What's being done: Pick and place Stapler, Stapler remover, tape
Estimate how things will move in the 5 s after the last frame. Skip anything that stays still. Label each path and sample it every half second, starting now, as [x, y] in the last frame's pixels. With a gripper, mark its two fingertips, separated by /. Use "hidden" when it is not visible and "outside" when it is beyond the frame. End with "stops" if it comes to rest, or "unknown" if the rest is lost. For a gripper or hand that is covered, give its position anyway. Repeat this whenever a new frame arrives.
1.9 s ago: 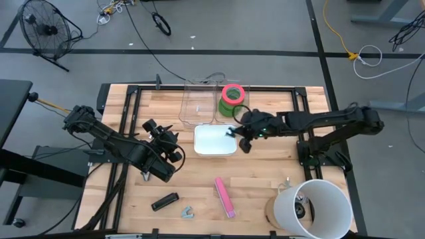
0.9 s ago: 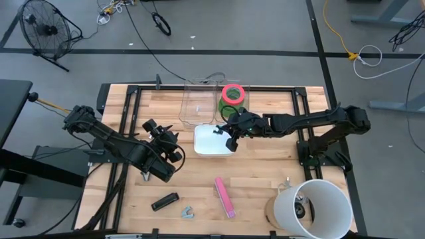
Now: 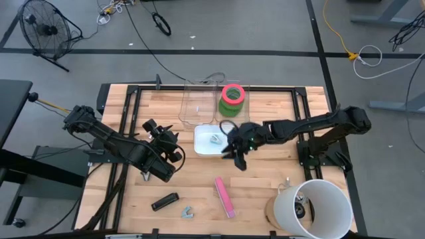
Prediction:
robot's right gripper: [222, 158]/[222, 153] [227, 180]/[226, 171] [228, 179]/[227, 171] [229, 190]/[229, 183] [223, 189]/[226, 183] [222, 193]/[225, 188] [222, 196]/[225, 190] [221, 198]/[223, 192] [224, 200]/[226, 196] [224, 200]/[226, 196] [221, 201]/[224, 195]

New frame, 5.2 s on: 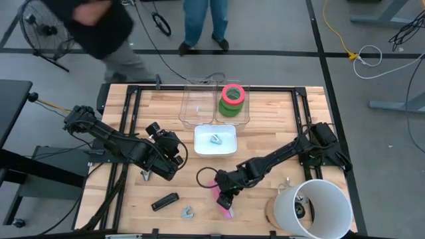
pink stapler: [221, 200] [221, 200] [221, 200] [219, 200] [220, 200] [222, 200] [222, 200] [222, 200] [224, 200] [226, 196] [219, 182]
robot's right gripper: [221, 200]/[224, 195] [221, 200]/[224, 194] [219, 200]/[222, 193] [222, 194]/[222, 193] [223, 193]/[223, 192] [227, 195]/[227, 193] [225, 198]/[226, 197] [226, 194]/[229, 189] [227, 192]/[229, 190] [225, 189]/[225, 188] [216, 173]/[216, 173]

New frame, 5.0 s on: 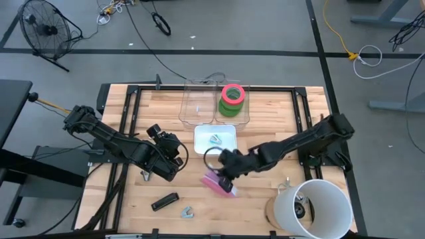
pink stapler: [220, 184] [208, 158] [212, 145] [217, 131] [218, 123] [216, 125] [216, 126] [214, 124] [199, 106] [193, 92] [191, 98]
robot's left gripper: [174, 135]/[179, 142] [188, 138]/[193, 146] [200, 137]/[205, 145] [207, 131]/[216, 143] [206, 123]/[216, 134] [208, 114]/[219, 123] [214, 116]/[219, 121] [214, 119]/[218, 123] [200, 99]/[205, 102] [192, 84]/[196, 86] [189, 88]/[193, 90]
robot's right gripper: [217, 175]/[218, 174] [207, 149]/[207, 149] [219, 125]/[219, 124] [226, 119]/[226, 118] [222, 116]/[223, 116] [220, 119]/[221, 119] [221, 119]/[221, 118] [223, 121]/[226, 115] [233, 139]/[236, 132] [226, 162]/[227, 156] [223, 154]/[224, 149]

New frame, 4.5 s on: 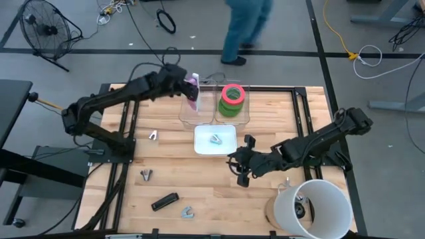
pink stapler: [193, 92] [191, 98] [190, 103] stops
lavender staple remover: [153, 135] [153, 135] [153, 135] [153, 135] [153, 135] [153, 135] hidden hidden [153, 135] hidden [146, 130]
robot's left gripper: [192, 84]/[196, 86] [189, 88]/[193, 90] [189, 96]/[193, 97] [189, 96]/[196, 97] [189, 91]/[198, 94] [160, 108]/[167, 116] [142, 128]/[149, 137] [147, 131]/[155, 139] [149, 131]/[156, 139] [150, 136]/[153, 139] [155, 136]/[155, 137]
robot's right gripper: [226, 162]/[227, 156] [223, 154]/[224, 149] [223, 153]/[224, 149] [224, 151]/[225, 147] [224, 149]/[225, 145] stops

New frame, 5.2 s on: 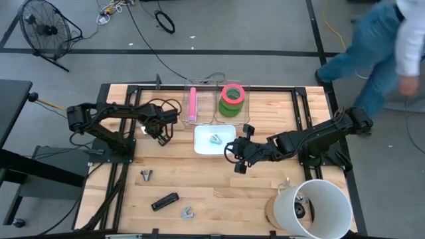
lavender staple remover: [146, 130] [146, 130] [146, 130] hidden hidden hidden hidden hidden hidden hidden [209, 191]
robot's left gripper: [155, 135]/[155, 135] [149, 128]/[151, 132] [148, 125]/[152, 133] [147, 127]/[151, 134] [145, 128]/[150, 134] [144, 131]/[147, 136] [155, 132]/[155, 132] [161, 126]/[161, 126] [188, 137]/[188, 137] [209, 144]/[209, 144] [209, 138]/[209, 141]

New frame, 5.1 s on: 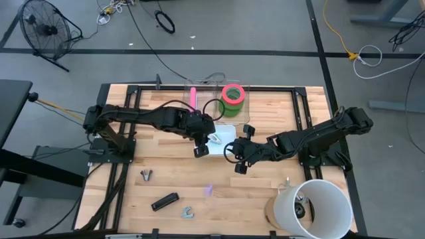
lavender staple remover: [209, 191] [200, 229] [200, 229] [200, 229] [200, 229] [200, 229] [202, 226] [205, 218] [208, 185] [210, 149] [212, 128]
robot's left gripper: [209, 136]/[209, 140] [196, 147]/[197, 152] [192, 192]/[191, 196] [196, 215]/[194, 224] [202, 219]/[200, 230] [202, 218]/[201, 229] [202, 225]/[202, 227] [207, 217]/[207, 219] [210, 178]/[210, 179] [213, 136]/[213, 138] [212, 124]/[212, 125]

